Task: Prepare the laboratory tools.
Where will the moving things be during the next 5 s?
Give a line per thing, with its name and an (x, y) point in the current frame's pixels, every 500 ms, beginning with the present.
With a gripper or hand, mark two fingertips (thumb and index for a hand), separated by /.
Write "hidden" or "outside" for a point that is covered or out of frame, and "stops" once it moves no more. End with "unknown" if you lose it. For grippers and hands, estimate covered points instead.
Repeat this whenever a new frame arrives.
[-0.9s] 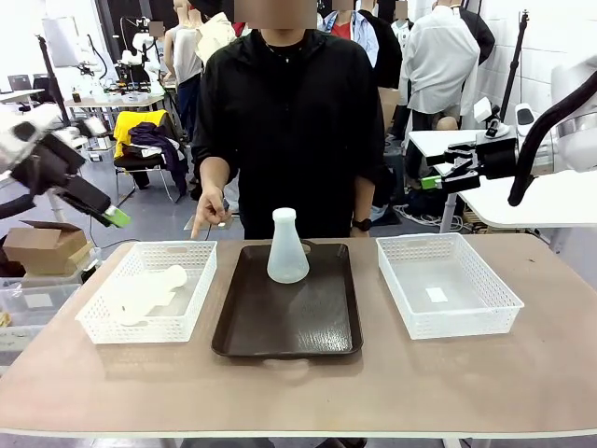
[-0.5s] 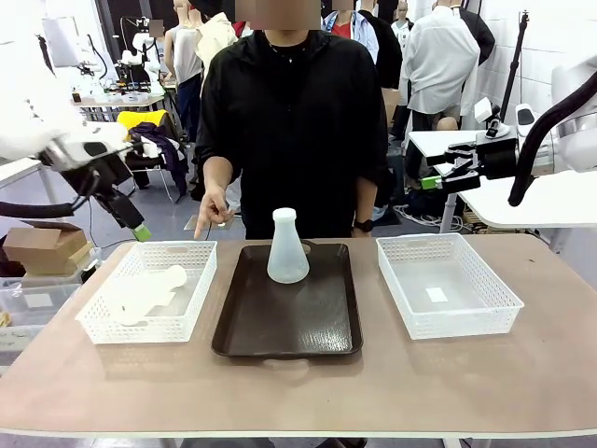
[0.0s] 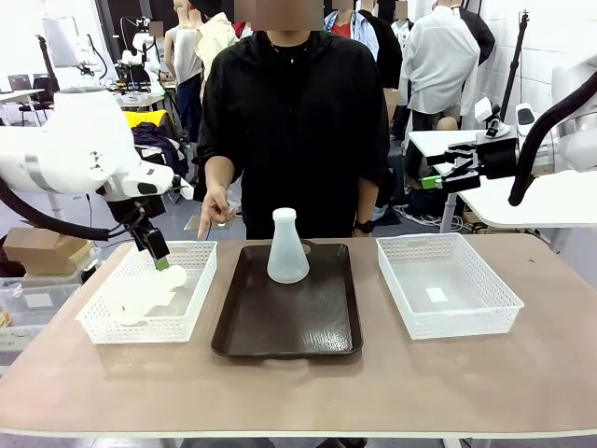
human hand on the left: (228, 214)/(200, 238) (228, 214)/(201, 239) (226, 215)/(201, 240) (227, 216)/(202, 242) (228, 216)/(203, 242) (229, 216)/(205, 241) (230, 215)/(206, 240) (230, 215)/(206, 239) (230, 214)/(206, 239) (234, 214)/(212, 239) (250, 215)/(243, 236)
robot's left gripper: (163, 267)/(145, 248) (178, 278)/(159, 261) (185, 284)/(166, 268) (181, 283)/(162, 267) (182, 287)/(162, 271) (183, 289)/(167, 276) (182, 287)/(171, 278) stops

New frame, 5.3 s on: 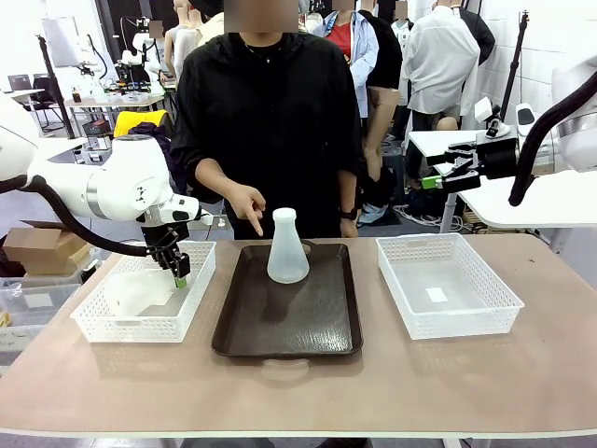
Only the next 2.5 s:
translucent plastic conical flask: (142, 290) (142, 290) (143, 289) (145, 245) (180, 223) (201, 209)
robot's left gripper: (183, 286)/(172, 278) (183, 286)/(172, 278) (183, 284)/(172, 276) (186, 245)/(179, 234) (223, 203)/(221, 188) (223, 207)/(232, 190)

